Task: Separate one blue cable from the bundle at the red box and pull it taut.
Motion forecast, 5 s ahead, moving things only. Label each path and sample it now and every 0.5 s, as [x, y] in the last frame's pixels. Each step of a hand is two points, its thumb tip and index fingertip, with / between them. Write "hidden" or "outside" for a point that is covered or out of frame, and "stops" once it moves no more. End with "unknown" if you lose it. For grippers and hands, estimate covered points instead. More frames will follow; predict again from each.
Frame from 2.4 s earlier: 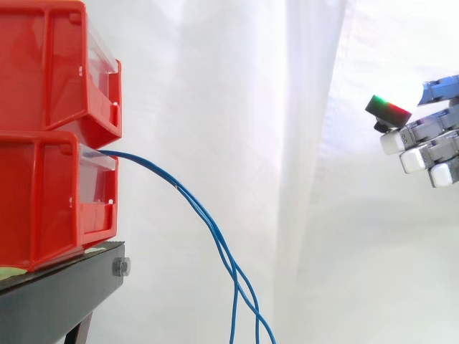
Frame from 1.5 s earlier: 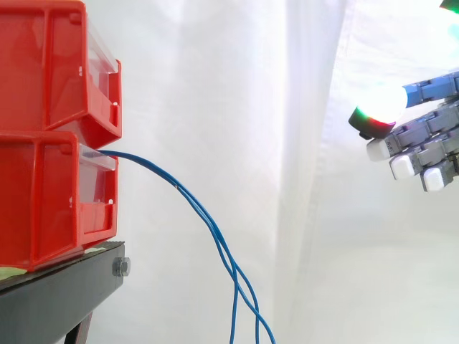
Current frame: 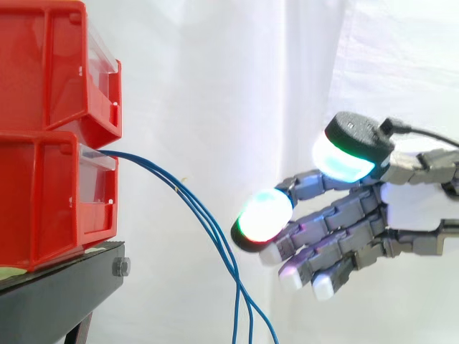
blue cable: [209, 218] [209, 218] [209, 218] [209, 218] [209, 218] [209, 218] [218, 214] [227, 210] [234, 206] [239, 204] [242, 200]
five-fingered robot hand: [326, 158]/[252, 221] [286, 176]/[213, 233] [270, 176]/[194, 234] [263, 168]/[182, 228] [242, 193]/[159, 257] [239, 171]/[158, 234] [238, 175]/[170, 226] [236, 178]/[182, 220] [235, 176]/[191, 214] [233, 181]/[199, 210] [237, 186]/[206, 207]

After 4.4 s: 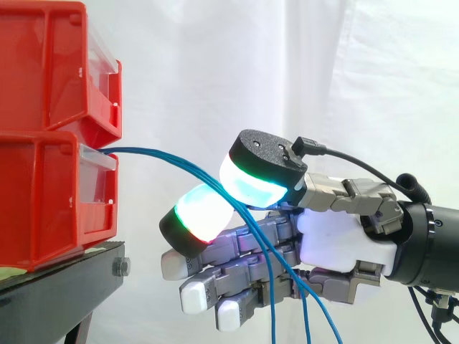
blue cable: [238, 205] [241, 201] [246, 198] [256, 195] [264, 192] [256, 195] [252, 196] [253, 195] [251, 195] [253, 191] [259, 190]
five-fingered robot hand: [232, 180]/[198, 211] [236, 185]/[205, 208] [241, 190]/[212, 205] [245, 172]/[219, 198] [242, 141]/[222, 190] [235, 154]/[217, 189] [233, 155]/[214, 188] [233, 151]/[214, 186] [232, 159]/[215, 188] [236, 158]/[220, 187] [252, 167]/[236, 195]

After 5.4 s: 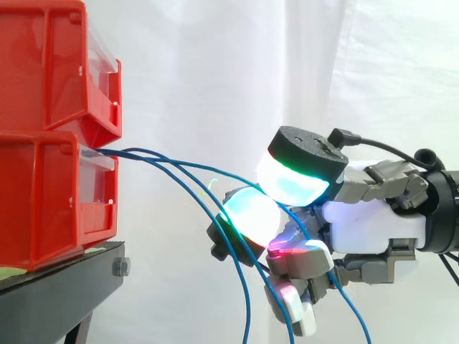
blue cable: [265, 192] [282, 191] [303, 193] [303, 168] [303, 179] [303, 188] stops
five-fingered robot hand: [270, 180]/[255, 207] [290, 178]/[274, 206] [321, 183]/[306, 212] [316, 157]/[301, 188] [318, 168]/[304, 199] [321, 178]/[307, 207] [321, 178]/[307, 208] [321, 178]/[307, 208] [322, 179]/[307, 208] stops

